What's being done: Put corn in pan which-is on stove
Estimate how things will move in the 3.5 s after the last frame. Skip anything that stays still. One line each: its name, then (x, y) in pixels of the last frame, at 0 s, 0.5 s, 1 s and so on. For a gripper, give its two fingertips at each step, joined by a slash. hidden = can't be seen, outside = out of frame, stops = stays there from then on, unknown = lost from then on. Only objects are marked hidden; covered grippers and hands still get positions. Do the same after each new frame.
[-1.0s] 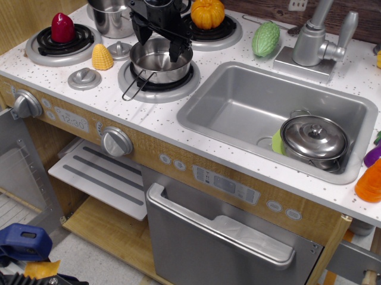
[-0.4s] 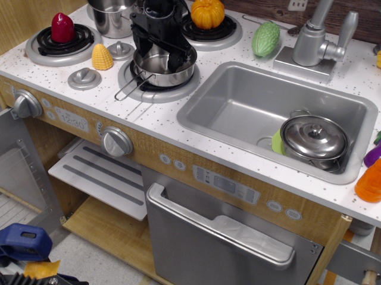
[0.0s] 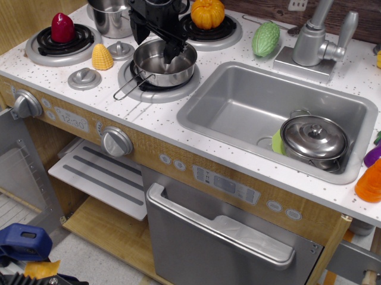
yellow toy corn: (102, 58) (102, 58) (102, 58) (102, 58) (102, 58) (99, 52) (96, 28) (111, 9)
black robot gripper: (139, 44)/(168, 63) (117, 33)/(144, 55) (94, 33)/(120, 52) (84, 39)/(108, 57) (86, 51)/(110, 66) (87, 50)/(104, 60) (85, 24)/(102, 36) (100, 4)/(119, 17)

